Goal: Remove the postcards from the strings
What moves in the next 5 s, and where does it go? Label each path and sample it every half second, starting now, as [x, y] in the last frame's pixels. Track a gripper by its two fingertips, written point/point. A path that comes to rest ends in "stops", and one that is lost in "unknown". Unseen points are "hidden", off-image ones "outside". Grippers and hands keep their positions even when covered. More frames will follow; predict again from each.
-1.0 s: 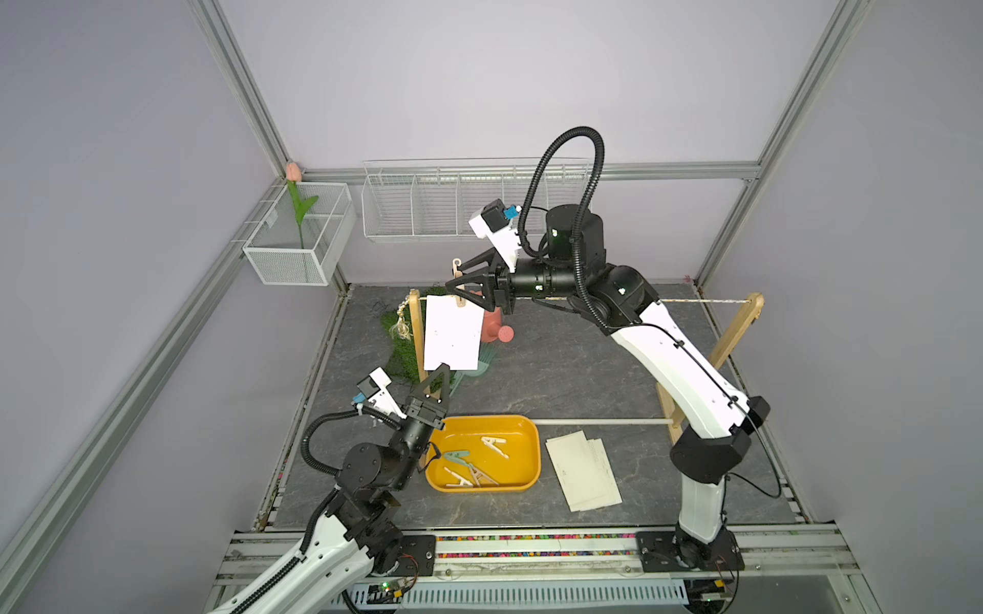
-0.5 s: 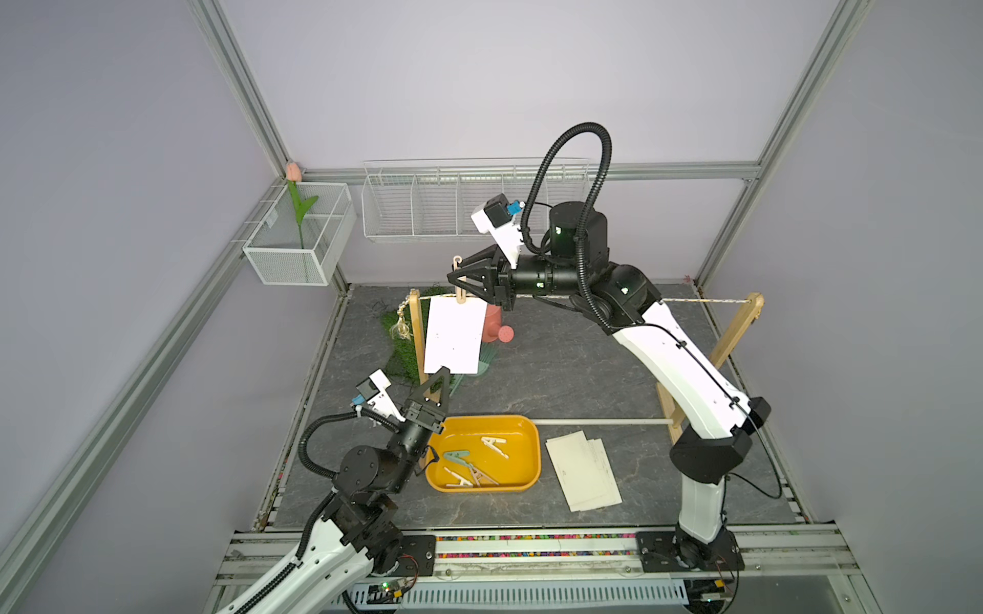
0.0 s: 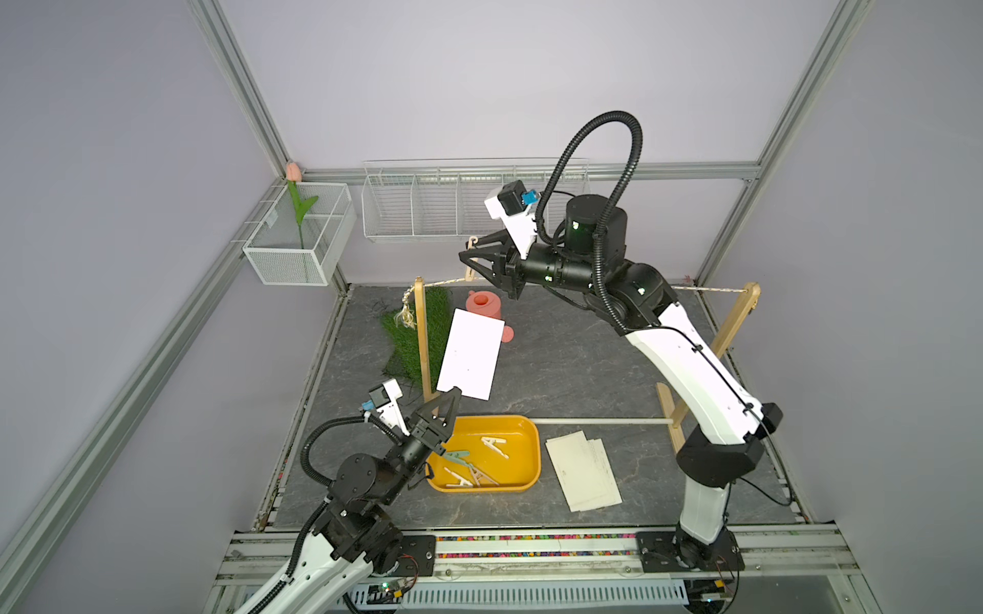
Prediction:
white postcard: [472, 353] [491, 368] [468, 355] [453, 347] [439, 356] [435, 365] [529, 384] [570, 449] [596, 478] [610, 470] [613, 468]
beige clothespin: [470, 258] [528, 252] [579, 355] [496, 408] [467, 448] [459, 459] stops
robot's left gripper: [458, 389]/[459, 389] [468, 401]/[469, 402] [435, 394]/[435, 395] [420, 389]/[420, 391] [407, 398]/[408, 400] [403, 405]/[404, 407] [492, 403]/[493, 404] [542, 454]/[543, 455] [572, 469]/[573, 470] [589, 462]/[589, 463] [572, 449]/[581, 457]
robot's right gripper: [462, 254]/[468, 245] [517, 252]/[526, 239] [568, 356]/[575, 343] [486, 413]/[491, 404] [462, 445]/[471, 434] [465, 434]/[479, 414] [591, 398]/[618, 377] [656, 408]/[688, 388] [660, 411]/[694, 390] [655, 413]/[689, 393] [633, 418]/[668, 401]

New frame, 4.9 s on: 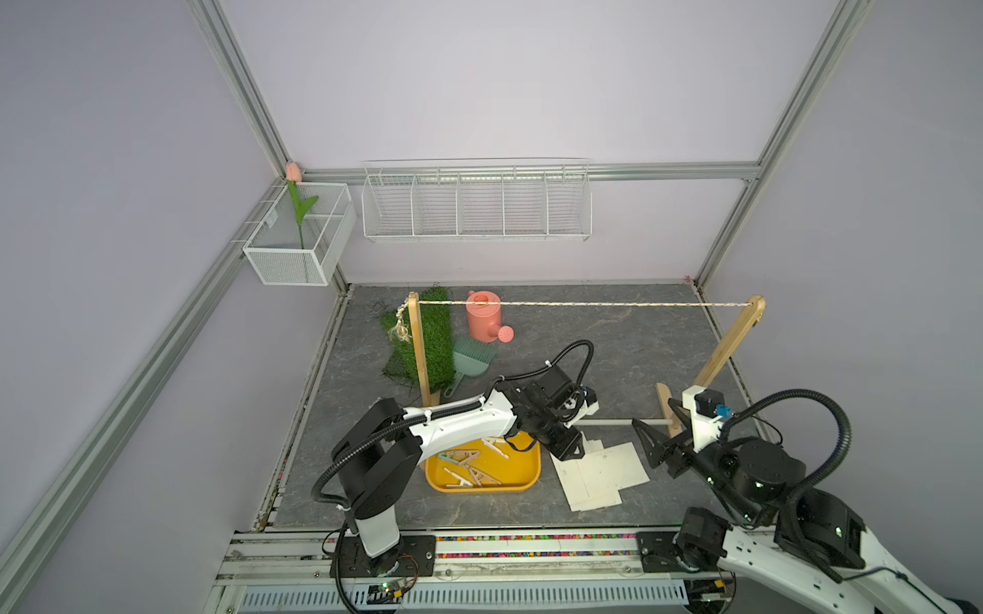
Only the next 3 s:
wooden rack with strings: [581, 379] [581, 379] [581, 379] [581, 379] [581, 379] [595, 379] [602, 379]
robot's left gripper: [576, 451]/[583, 457] [535, 423]/[549, 443] [359, 386]/[397, 397] [357, 378]/[404, 371] [335, 392]/[373, 369] [354, 383]/[390, 370] [368, 371]/[405, 363]
robot's right gripper: [634, 419]/[668, 401] [604, 424]/[642, 404] [584, 396]/[618, 381] [608, 379]/[643, 373] [623, 380]/[657, 373] [631, 367]/[664, 361] [634, 365]/[665, 362]

